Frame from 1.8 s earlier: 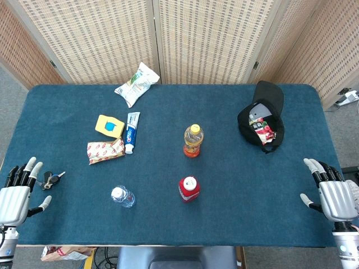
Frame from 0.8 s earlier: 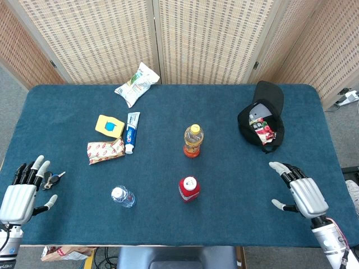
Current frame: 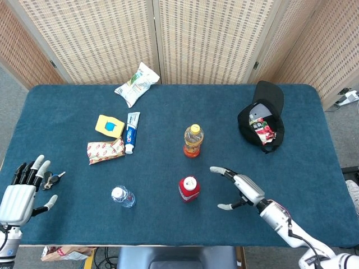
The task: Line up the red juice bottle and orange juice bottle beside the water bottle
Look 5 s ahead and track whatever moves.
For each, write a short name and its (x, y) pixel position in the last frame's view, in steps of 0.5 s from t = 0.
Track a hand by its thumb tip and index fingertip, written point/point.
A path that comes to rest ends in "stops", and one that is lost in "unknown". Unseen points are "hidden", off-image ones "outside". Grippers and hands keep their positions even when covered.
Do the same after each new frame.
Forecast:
red juice bottle: (189, 189) (189, 189) (189, 189) (188, 189) (177, 192) (162, 197) stops
right robot hand: (218, 206)/(210, 169) (201, 204)/(192, 168) (189, 202)/(180, 172) (186, 200)/(179, 180) (174, 203)/(168, 184) (160, 208)/(153, 188) (163, 208)/(150, 177) (188, 199)/(175, 163) (212, 183)/(208, 144) (213, 166)/(215, 127) (197, 157)/(202, 119)

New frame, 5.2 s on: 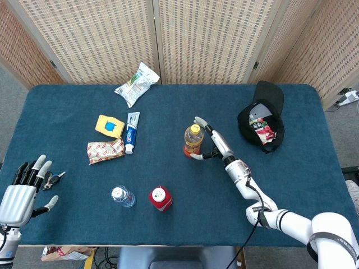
orange juice bottle: (193, 141) (193, 141) (195, 142) (200, 159) (196, 188) (195, 195) (194, 196) (194, 196) (197, 198) (199, 195) (198, 198)
right robot hand: (191, 155)/(195, 118) (185, 151)/(186, 123) (188, 145)/(187, 128) (194, 164)/(190, 146) (192, 194)/(183, 178) (191, 203)/(181, 186) (191, 204)/(180, 187) (191, 206)/(177, 183) (193, 208)/(179, 173) (206, 200)/(194, 159) (243, 181)/(238, 143)

